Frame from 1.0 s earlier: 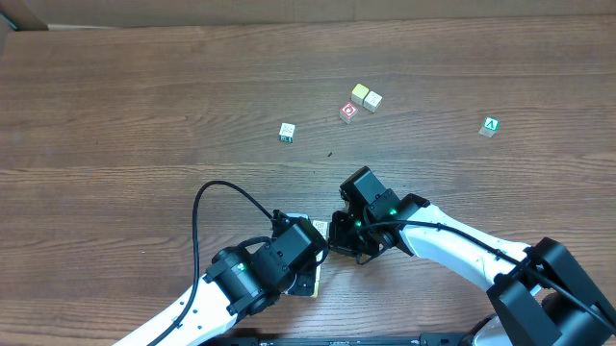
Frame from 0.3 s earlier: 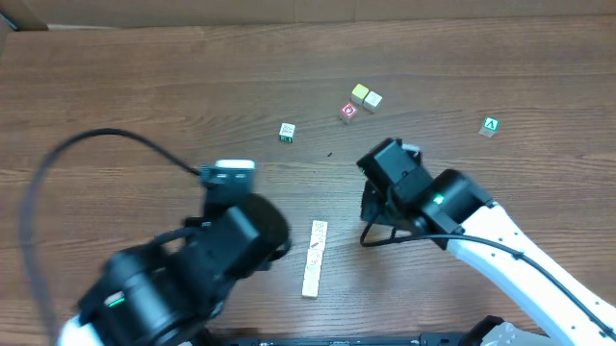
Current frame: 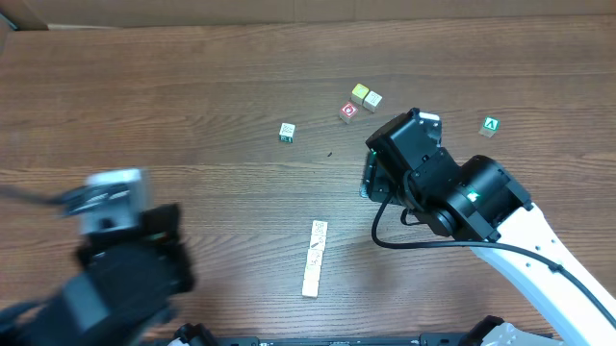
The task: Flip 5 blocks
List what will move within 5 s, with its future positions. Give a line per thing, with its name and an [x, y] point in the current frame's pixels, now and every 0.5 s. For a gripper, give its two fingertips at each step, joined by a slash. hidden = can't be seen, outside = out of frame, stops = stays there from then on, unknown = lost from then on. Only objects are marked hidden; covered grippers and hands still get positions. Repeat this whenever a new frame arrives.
robot's left gripper: [164, 202]/[164, 202] [53, 222]/[118, 202] stops
robot's right gripper: [370, 173]/[409, 178] [364, 169]/[419, 177] [364, 169]/[419, 177] [365, 170]/[420, 178] [374, 124]/[432, 123] [439, 151]/[499, 135] [426, 201]/[476, 184] [423, 206]/[471, 190] stops

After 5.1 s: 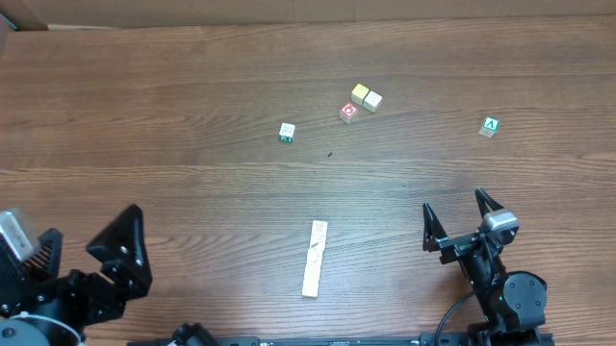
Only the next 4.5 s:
robot's left gripper: [50, 223]/[114, 199] [88, 172]/[141, 139] [156, 192]/[198, 183] [167, 209]/[207, 198] [162, 208]/[209, 200] stops

